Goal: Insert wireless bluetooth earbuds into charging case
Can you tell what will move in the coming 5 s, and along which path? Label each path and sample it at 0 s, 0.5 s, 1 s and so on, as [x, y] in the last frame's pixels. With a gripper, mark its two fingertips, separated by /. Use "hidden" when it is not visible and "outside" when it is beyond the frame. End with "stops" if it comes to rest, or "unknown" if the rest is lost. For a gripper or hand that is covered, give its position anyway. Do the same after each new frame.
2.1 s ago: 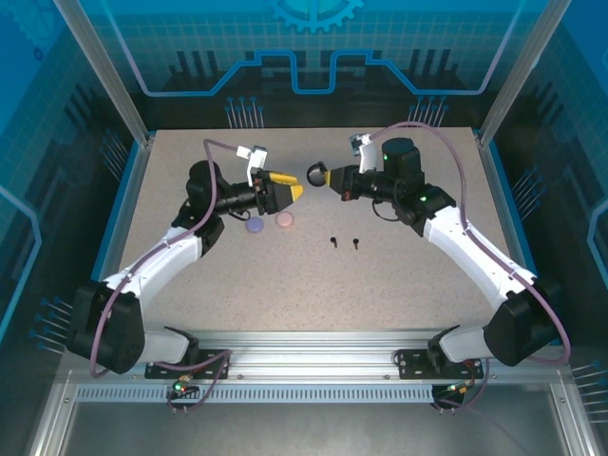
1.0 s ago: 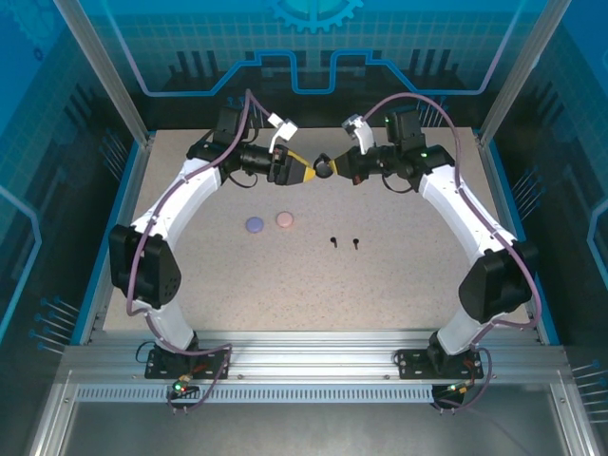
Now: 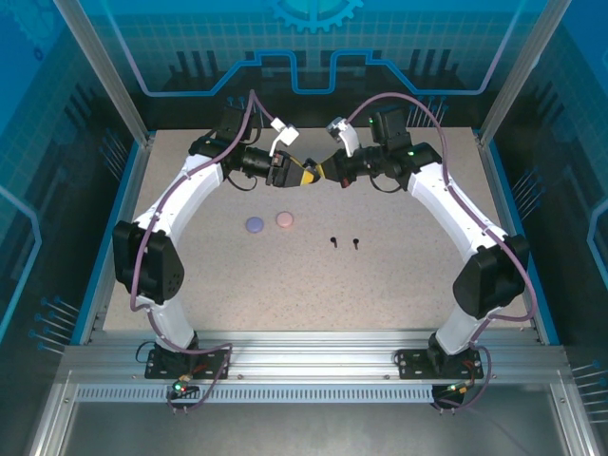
black round charging case: [312, 170] [304, 173] [296, 176] [289, 180] [280, 183] [272, 186] [267, 188] [268, 188] [269, 189] [270, 190] [275, 190]
robot's left gripper: [310, 176]/[313, 180] [310, 178]/[311, 180] [304, 185]/[305, 187] [289, 183]/[291, 186] [279, 188]/[284, 192] [268, 191]/[273, 195] [267, 192]/[272, 196] [268, 193]/[273, 197] [269, 193]/[274, 197] [270, 194]/[275, 198] [275, 195]/[280, 199]
robot's right gripper: [320, 167]/[320, 167] [319, 167]/[319, 167] [320, 165]/[332, 158] [340, 199]/[355, 196] [333, 226]/[349, 225] [327, 230]/[340, 229] [330, 235]/[341, 234] [330, 237]/[339, 236] [330, 237]/[338, 237] [332, 237]/[337, 237] [333, 221]/[337, 221]

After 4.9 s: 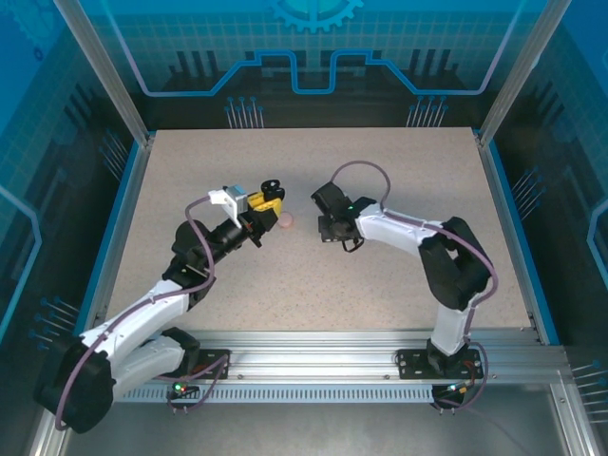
black round charging case: [273, 190] [284, 191] [295, 191] [306, 191] [316, 191] [317, 190] [317, 190] [318, 191] [317, 192] [307, 199] [299, 202]
robot's left gripper: [273, 194]/[278, 198] [284, 194]/[289, 198] [297, 197]/[301, 203] [314, 191]/[318, 198] [319, 191]/[323, 198] [319, 191]/[323, 198] [319, 191]/[323, 198] [320, 192]/[324, 198] [318, 192]/[322, 199] [307, 200]/[312, 207] [298, 203]/[302, 210]
robot's right gripper: [333, 229]/[338, 229] [333, 187]/[338, 187] [336, 164]/[341, 163] [318, 178]/[323, 175] [317, 178]/[321, 175] [317, 183]/[321, 181] [316, 183]/[319, 181] [312, 191]/[322, 186] [315, 159]/[340, 149] [357, 177]/[381, 179] [350, 226]/[365, 226]

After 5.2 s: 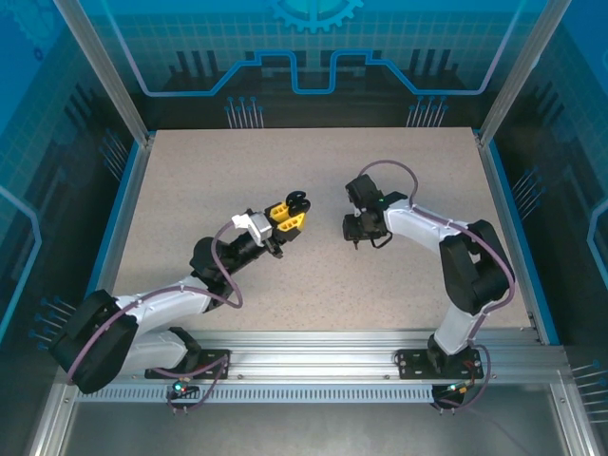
black round charging case: [297, 202] [297, 202] [297, 202] [297, 202] [298, 203] [301, 206] [304, 208] [306, 203] [307, 198] stops
black wireless earbud: [294, 208] [294, 208] [294, 208] [294, 208] [294, 209] [297, 211] [301, 213] [302, 209] [303, 204] stops
robot's left gripper: [298, 204]/[303, 210] [298, 204]/[303, 210] [298, 204]/[303, 210] [298, 204]/[303, 210] [299, 204]/[303, 211] [302, 209]/[306, 215] [304, 211]/[308, 217] [306, 203]/[311, 209] [308, 200]/[313, 206] stops
robot's right gripper: [353, 231]/[366, 231] [354, 238]/[364, 238] [355, 240]/[364, 239] [355, 239]/[362, 239] [352, 232]/[356, 232] [346, 204]/[351, 203] [331, 175]/[337, 175] [322, 181]/[328, 179] [316, 182]/[322, 181] [315, 183]/[321, 182] [314, 188]/[320, 186]

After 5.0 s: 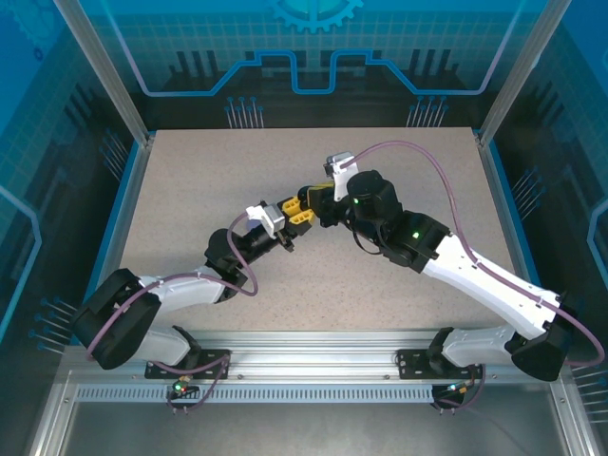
black round charging case: [309, 197] [310, 197] [310, 198] [314, 205] [315, 207] [319, 210] [320, 217] [327, 218] hidden hidden [324, 234]
robot's left gripper: [309, 199]/[314, 205] [309, 199]/[314, 205] [311, 200]/[315, 206] [313, 207]/[317, 213] [314, 209]/[319, 215] [319, 212]/[323, 218] [319, 215]/[323, 220] [323, 220]/[328, 223] [329, 226]/[334, 228] [321, 234]/[328, 235] [307, 227]/[322, 229]
robot's right gripper: [314, 188]/[320, 186] [308, 188]/[327, 183] [326, 161]/[348, 159] [313, 161]/[335, 160] [314, 173]/[322, 172] [323, 195]/[325, 195] [357, 191]/[373, 193] [361, 218]/[380, 221] [365, 216]/[385, 220] [365, 216]/[386, 220] [365, 211]/[392, 216]

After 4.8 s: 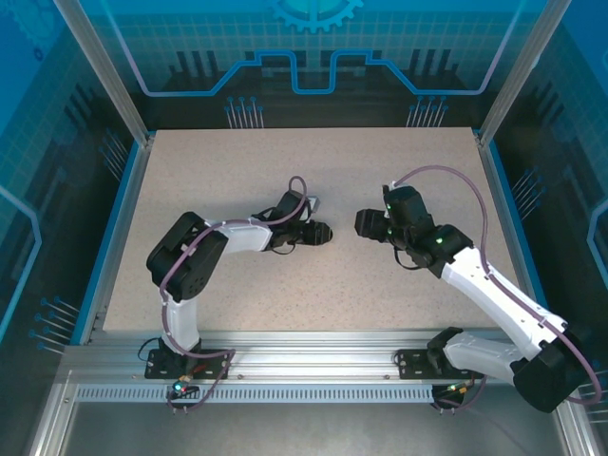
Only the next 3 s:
robot's left gripper: [313, 231]/[326, 233] [287, 195]/[313, 201] [227, 197]/[262, 207] [192, 208]/[227, 213] [208, 215]/[239, 222] [203, 209]/[234, 212] [201, 209]/[232, 211]
robot's right gripper: [365, 215]/[386, 220] [377, 198]/[413, 205] [417, 202]/[454, 210] [413, 218]/[449, 222] [400, 217]/[434, 216] [395, 210]/[427, 208] [394, 212]/[426, 209]

